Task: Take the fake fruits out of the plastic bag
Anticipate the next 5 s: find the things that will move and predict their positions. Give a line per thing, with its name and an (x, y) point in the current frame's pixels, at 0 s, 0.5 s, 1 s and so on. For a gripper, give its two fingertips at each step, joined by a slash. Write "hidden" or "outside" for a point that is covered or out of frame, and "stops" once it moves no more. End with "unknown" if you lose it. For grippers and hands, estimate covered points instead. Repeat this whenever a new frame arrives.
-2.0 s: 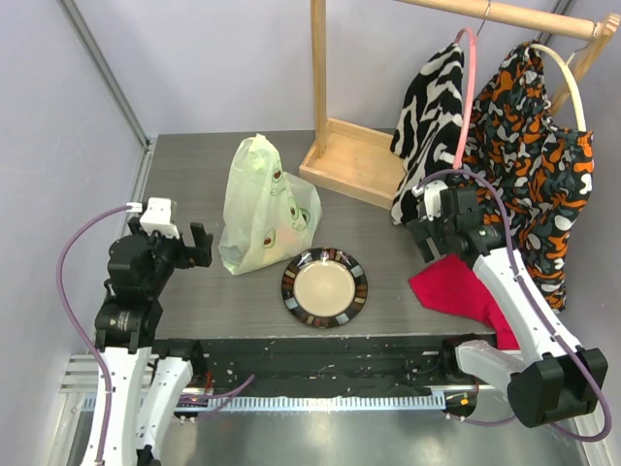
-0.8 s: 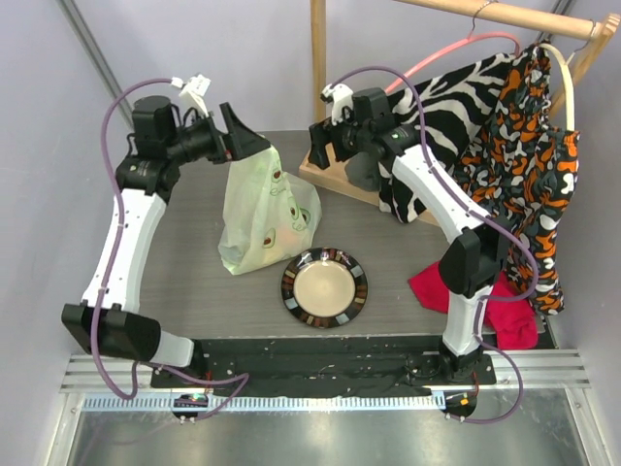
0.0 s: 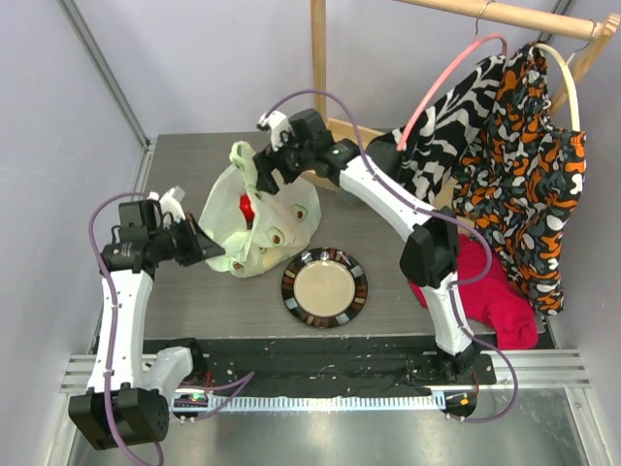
light green plastic bag: (260, 216) (259, 217) (259, 216) (237, 169) (238, 129) (250, 184) (252, 205) (238, 163) (245, 193) (248, 208) (245, 214)
fake orange: hidden hidden hidden (256, 206) (235, 140) hidden hidden (223, 183) (239, 205) (242, 211) (240, 214)
bunch of red fake berries: hidden hidden hidden hidden (252, 116) (266, 165) (274, 194) hidden (264, 186) (262, 192) hidden
yellow fake pear: (272, 256) (272, 256) (270, 252) (234, 211) (220, 156) hidden hidden (197, 178) (216, 219) (223, 225) (224, 229)
red fake apple: (246, 206) (246, 207) (244, 202) hidden (217, 124) (244, 171) (258, 198) hidden (239, 183) (242, 185) (240, 191)
dark purple fake grapes: hidden hidden hidden hidden (201, 149) hidden hidden hidden (220, 201) (227, 201) (229, 203)
zebra-print cloth on pink hanger: (447, 124) (443, 126) (439, 132) stops
robot's left gripper: (224, 250)/(224, 249) (221, 250)/(221, 250) (207, 204)/(208, 204) (171, 77)/(172, 77) (186, 165)/(187, 165) (208, 235)/(208, 235) (197, 145)/(198, 145) (177, 81)/(177, 81) (201, 224)/(202, 224) (212, 245)/(213, 245) (213, 247)/(213, 247)
robot's right gripper: (259, 186)/(277, 167) (234, 190)/(252, 167) (237, 152)/(237, 152) (241, 75)/(241, 75) (321, 86)/(321, 86) (327, 234)/(327, 234) (294, 148)/(294, 148) (289, 83)/(289, 83) (317, 180)/(320, 175) (272, 189)/(282, 163) (254, 234)/(258, 224)

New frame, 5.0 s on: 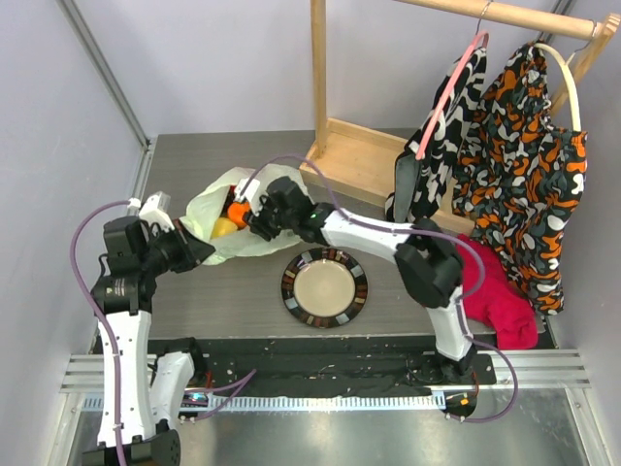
light green plastic bag: (244, 213) (246, 226) (246, 226) (247, 225) (248, 224) (249, 224) stops
fake orange: (240, 214) (240, 221) (237, 221) (239, 226) (237, 231) (239, 230) (257, 194) (319, 264) hidden (332, 268) (332, 268)
robot's left gripper: (213, 247)/(213, 247) (215, 249)/(216, 249) (214, 248)/(215, 248) (218, 260)/(219, 260) (216, 258)/(217, 258) (218, 253)/(219, 253) (218, 243)/(218, 243) (214, 231)/(214, 230) stops
robot's right gripper: (251, 230)/(257, 219) (283, 261)/(287, 250) (247, 219)/(254, 203) (234, 232)/(249, 205) (232, 233)/(247, 208) (247, 237)/(256, 215) (248, 198)/(261, 168) (335, 285)/(339, 255) (335, 270)/(341, 245) (319, 274)/(328, 244) (261, 206)/(268, 189)

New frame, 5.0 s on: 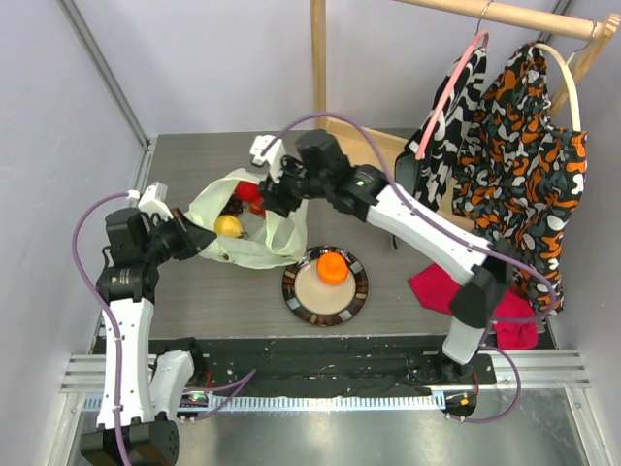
light green plastic bag: (249, 219) (249, 222) (249, 218) (248, 222) (247, 231) (242, 238) (258, 259) (262, 263) (261, 264) (260, 263) (236, 221)
bunch of red fake berries: (258, 205) hidden (258, 206) (258, 211) (250, 221) (234, 223) (259, 253) (270, 263) (271, 267) (268, 266) (249, 224)
yellow fake pear: (228, 227) (229, 227) (231, 225) (230, 227) (222, 233) (228, 241) (233, 251) (235, 253) (238, 255) (238, 255) hidden
red fake apple: (247, 191) (246, 194) (248, 195) (247, 198) (238, 204) (227, 226) (235, 236) hidden hidden hidden hidden
dark purple fake grapes: (232, 207) (232, 207) (235, 208) (235, 211) (228, 219) hidden (251, 237) hidden hidden hidden hidden
robot's left gripper: (214, 233)/(215, 233) (213, 235)/(213, 235) (215, 236)/(215, 236) (213, 239)/(214, 239) (213, 231)/(213, 231) (207, 206)/(208, 206) (210, 227)/(211, 226) (216, 248)/(216, 247) (215, 246)/(215, 246) (214, 244)/(215, 244) (173, 154)/(174, 154)
robot's right gripper: (261, 206)/(268, 189) (251, 222)/(260, 207) (265, 194)/(276, 180) (264, 201)/(271, 191) (250, 209)/(256, 199) (236, 214)/(239, 203) (273, 271)/(277, 252) (254, 253)/(256, 236) (263, 264)/(265, 246) (276, 264)/(276, 252) (223, 202)/(224, 188)

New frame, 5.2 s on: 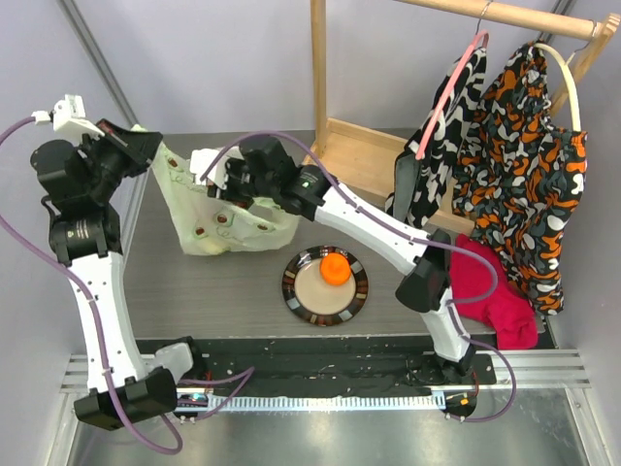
light green plastic bag: (225, 202) (216, 246) (216, 244) (216, 247) (216, 247) (216, 247) (216, 247) (216, 247) (216, 246) (216, 247) (214, 253)
fake orange: (335, 269) (335, 269) (335, 269) (335, 269) hidden (331, 262) (328, 263) (323, 261) (318, 260) stops
bunch of red fake berries: (241, 206) (241, 223) (255, 201) (320, 272) (342, 304) (342, 302) (338, 303) (343, 302) (337, 298) (337, 293) (337, 293)
robot's left gripper: (159, 133)/(159, 133) (193, 210)/(193, 210) (194, 213)/(194, 213) (194, 211)/(194, 210) (194, 211)/(195, 211) (194, 211)/(195, 211) (195, 211)/(195, 211) (195, 212)/(195, 212) (196, 215)/(197, 214) (200, 229)/(200, 228) (194, 239)/(194, 239)
robot's right gripper: (216, 191)/(219, 176) (226, 204)/(230, 190) (239, 163)/(246, 146) (305, 262)/(308, 248) (329, 292)/(329, 279) (330, 292)/(328, 278) (333, 293)/(327, 280) (339, 297)/(332, 284) (347, 297)/(333, 263) (276, 220)/(281, 189) (243, 262)/(244, 247)

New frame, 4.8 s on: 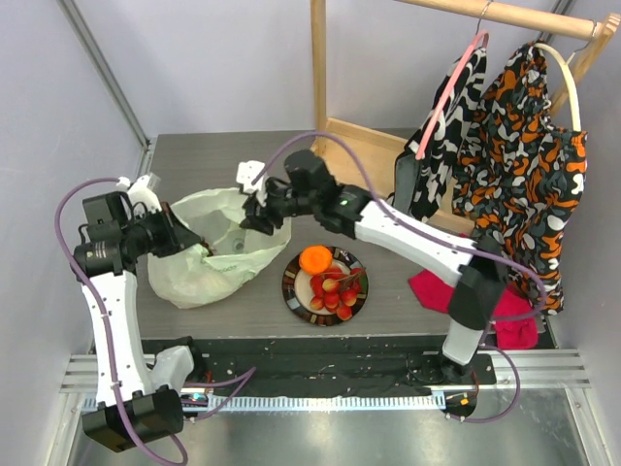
light green plastic bag: (216, 248) (212, 259) (223, 270) (220, 271) stops
yellow fake pear: hidden hidden (213, 289) (208, 291) (204, 288) (246, 257) (300, 235) (337, 235) (337, 242) (339, 255) (343, 264)
dark purple fake grapes: (205, 249) (196, 250) (201, 257) (200, 262) (199, 263) (196, 259) (194, 256) (194, 257) stops
robot's left gripper: (198, 237)/(199, 237) (171, 238)/(172, 238) (172, 299)/(172, 300) (172, 294)/(172, 294) (169, 289)/(170, 290) (177, 281)/(177, 282) (164, 249)/(165, 249) (167, 246)/(168, 246) (170, 252)/(171, 252) (171, 255)/(172, 255) (173, 257)/(173, 257)
robot's right gripper: (240, 226)/(243, 208) (254, 289)/(254, 274) (238, 286)/(240, 267) (212, 305)/(220, 277) (207, 297)/(217, 278) (209, 251)/(215, 228) (316, 263)/(320, 236) (344, 241)/(353, 222) (341, 252)/(348, 234) (346, 269)/(352, 251) (345, 275)/(354, 252)

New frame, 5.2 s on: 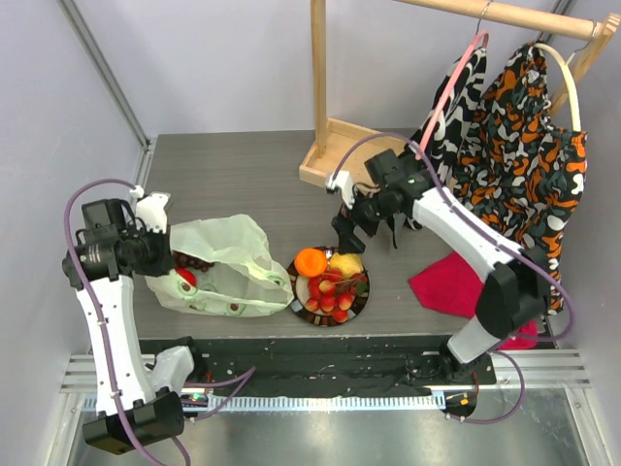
light green plastic bag: (218, 267) (220, 267) (220, 264) (217, 238) (220, 224) (218, 257) (223, 262) (225, 258) (224, 257) stops
red fake apple: (184, 278) (185, 279) (185, 281) hidden hidden (205, 255) (205, 256) (203, 258) (199, 260) (224, 247) (272, 280)
dark purple fake grapes: (192, 261) (194, 257) (196, 257) (202, 244) (203, 226) (195, 234) (198, 233) (196, 234) hidden (198, 231) (204, 231)
robot's left gripper: (173, 263)/(174, 263) (175, 259)/(176, 259) (180, 266)/(180, 266) (174, 265)/(174, 265) (167, 231)/(167, 232) (163, 282)/(164, 282) (170, 294)/(170, 294) (172, 294)/(172, 294) (173, 293)/(174, 293) (176, 289)/(177, 289) (178, 284)/(178, 284)
robot's right gripper: (339, 252)/(348, 227) (236, 254)/(237, 234) (218, 273)/(227, 260) (224, 187)/(241, 171) (246, 189)/(264, 167) (214, 241)/(227, 215) (205, 264)/(218, 238) (202, 264)/(222, 241) (186, 266)/(201, 246) (212, 252)/(224, 230) (275, 294)/(276, 264)

